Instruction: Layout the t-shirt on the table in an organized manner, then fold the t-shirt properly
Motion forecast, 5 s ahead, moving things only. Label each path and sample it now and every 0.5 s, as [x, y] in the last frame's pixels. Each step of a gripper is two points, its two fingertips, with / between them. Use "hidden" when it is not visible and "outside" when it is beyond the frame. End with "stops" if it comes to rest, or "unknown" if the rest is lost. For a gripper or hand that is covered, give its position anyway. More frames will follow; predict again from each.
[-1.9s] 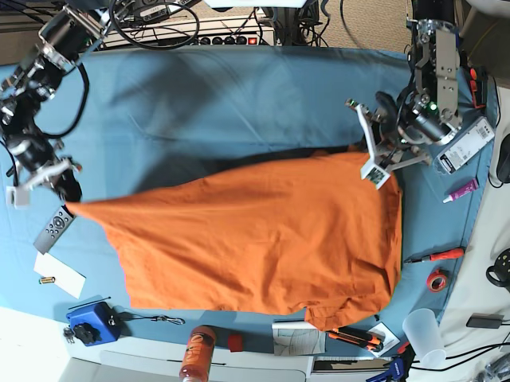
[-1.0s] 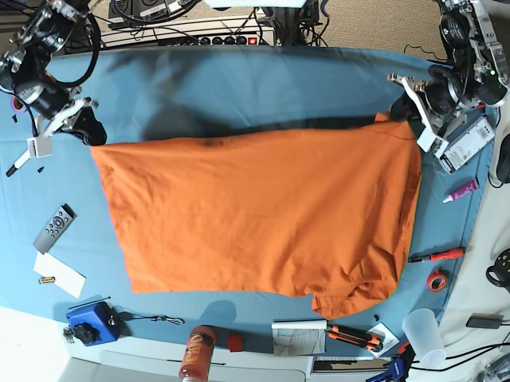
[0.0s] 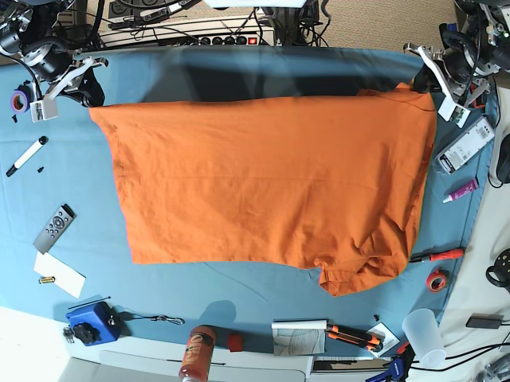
orange t-shirt: [271, 182] [271, 186] [274, 194] [277, 202] [278, 206] [277, 209] stops
robot's left gripper: [419, 93]/[418, 92] [416, 103]/[414, 103] [423, 127]/[422, 126] [432, 154]/[430, 154] [430, 168]/[429, 167] [402, 194]/[401, 194] [406, 209]/[405, 209] [419, 224]/[400, 220] [442, 234]/[422, 234] [464, 214]/[444, 214] outside/[495, 168]
robot's right gripper: [104, 96]/[102, 97] [98, 108]/[96, 108] [118, 131]/[116, 131] [126, 155]/[125, 155] [123, 172]/[122, 172] [120, 183]/[118, 183] [134, 209]/[133, 209] [128, 219]/[121, 218] [99, 258]/[93, 256] [77, 233]/[73, 231] [98, 162]/[89, 158]

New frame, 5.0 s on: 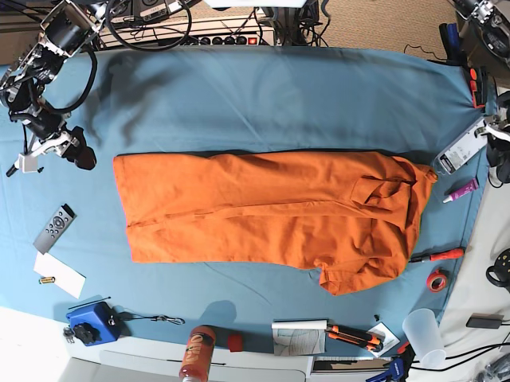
orange t-shirt: [279, 213] [279, 213] [279, 213] [279, 213] [273, 211] [262, 202] [252, 189] [251, 181] [247, 169] [243, 160] [243, 159]
robot's left gripper: outside/[495, 168] [508, 167]/[491, 170] [457, 164]/[440, 166] [429, 181]/[414, 186] [419, 179]/[417, 180] [423, 170]/[421, 171] [408, 141]/[407, 142] [409, 128]/[407, 129] [411, 130]/[409, 130] [413, 114]/[403, 115] [424, 126]/[407, 124]
robot's right gripper: [98, 162]/[89, 158] [131, 168]/[121, 165] [141, 173]/[129, 171] [141, 172]/[128, 170] [132, 170]/[130, 170] [95, 178]/[94, 178] [88, 139]/[87, 138] [86, 138]/[85, 138] [75, 135]/[74, 134] [78, 119]/[75, 118] [62, 136]/[56, 136]

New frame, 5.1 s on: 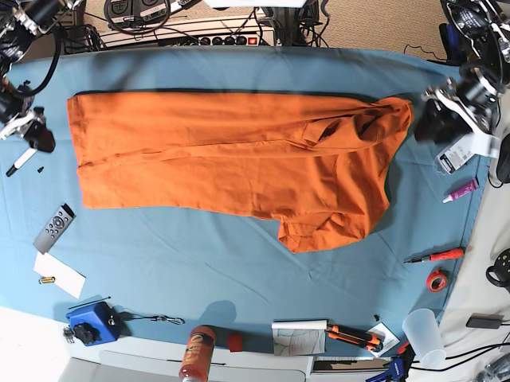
robot's left gripper: [438, 144]/[420, 141] [399, 211]/[377, 203] [334, 258]/[318, 243] [317, 256]/[308, 240] [314, 261]/[303, 246] [300, 254]/[293, 245] [312, 250]/[311, 249] [303, 261]/[302, 260] [304, 259]/[303, 258] [302, 259]/[301, 258] [304, 246]/[303, 245]
robot's right gripper: [57, 143]/[52, 142] [48, 184]/[42, 183] [94, 201]/[88, 201] [95, 200]/[88, 200] [95, 197]/[88, 197] [96, 196]/[89, 196] [86, 206]/[80, 205] [73, 199]/[58, 194] [93, 201]/[75, 199] [108, 190]/[93, 188] [108, 184]/[107, 184]

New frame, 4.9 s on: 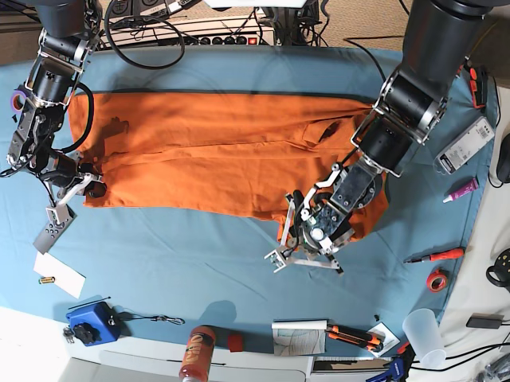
orange t-shirt: [243, 159] [240, 161] [237, 160] [236, 155] [235, 149] [236, 145] [237, 142] [237, 139] [235, 135] stops
robot's left gripper: [302, 247]/[301, 246] [306, 261]/[305, 260] [314, 224]/[313, 223] [309, 199]/[308, 198] [303, 170]/[301, 169] [299, 141]/[297, 140] [298, 120]/[297, 119] [298, 118]/[297, 117] [298, 114]/[297, 113] [309, 120]/[280, 99] [324, 162]/[290, 146]
robot's right gripper: [108, 183]/[108, 183] [88, 206]/[87, 206] [94, 196]/[93, 196] [81, 191]/[81, 191] [87, 167]/[86, 167] [85, 165]/[85, 165] [88, 158]/[87, 158] [81, 146]/[81, 146] [67, 141]/[66, 141] [75, 134]/[65, 134] [76, 149]/[67, 148]

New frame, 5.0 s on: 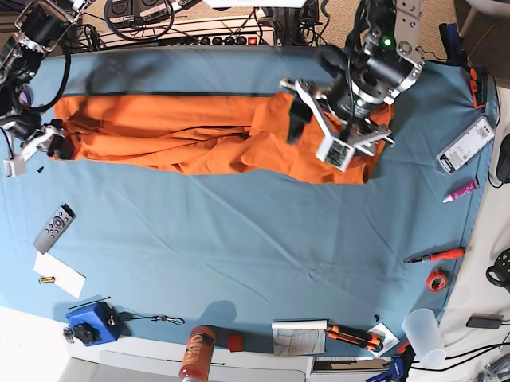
orange t-shirt: [233, 135] [233, 135] [233, 135] [233, 135] [233, 135] [217, 140] [231, 144] [244, 142] [255, 139] stops
robot's left gripper: [324, 162]/[290, 146] [322, 158]/[294, 145] [323, 175]/[293, 160] [324, 174]/[293, 159] [324, 173]/[294, 158] [342, 173]/[311, 159] [431, 162]/[429, 162] [493, 137]/[492, 137] [490, 140]/[489, 140] [491, 143]/[490, 143] [490, 144]/[489, 144]
robot's right gripper: [76, 149]/[67, 148] [39, 152]/[32, 148] [47, 135]/[33, 131] [68, 123]/[59, 115] [92, 132]/[81, 127] [65, 154]/[64, 152] [95, 184]/[91, 185] [161, 146]/[157, 149] [188, 117]/[185, 121] [195, 133]/[189, 140] [213, 132]/[204, 144]

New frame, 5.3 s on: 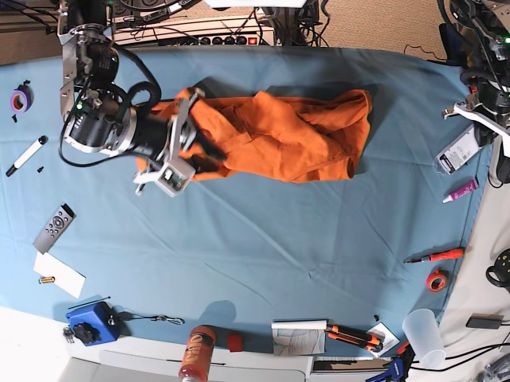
orange t-shirt: [254, 138] [254, 138] [254, 137] [254, 137] [254, 138] [257, 139] [269, 142] [281, 145] [293, 147] [305, 149] [312, 150]
robot's left gripper: [486, 147]/[485, 147] [379, 153]/[378, 152] [325, 134]/[324, 133] [337, 145]/[326, 138] [365, 163]/[337, 156] [346, 159]/[321, 157] [311, 145]/[308, 145] [361, 162]/[358, 162] [408, 181]/[405, 180] [366, 185]/[363, 184] [318, 171]/[316, 170]
robot's right gripper: [222, 146]/[214, 157] [136, 166]/[135, 166] [165, 121]/[165, 121] [193, 104]/[193, 105] [197, 113]/[197, 113] [196, 113]/[196, 113] [196, 115]/[196, 116] [210, 152]/[208, 154] [205, 164]/[203, 166] [194, 170]/[192, 172] [190, 171]/[187, 173]

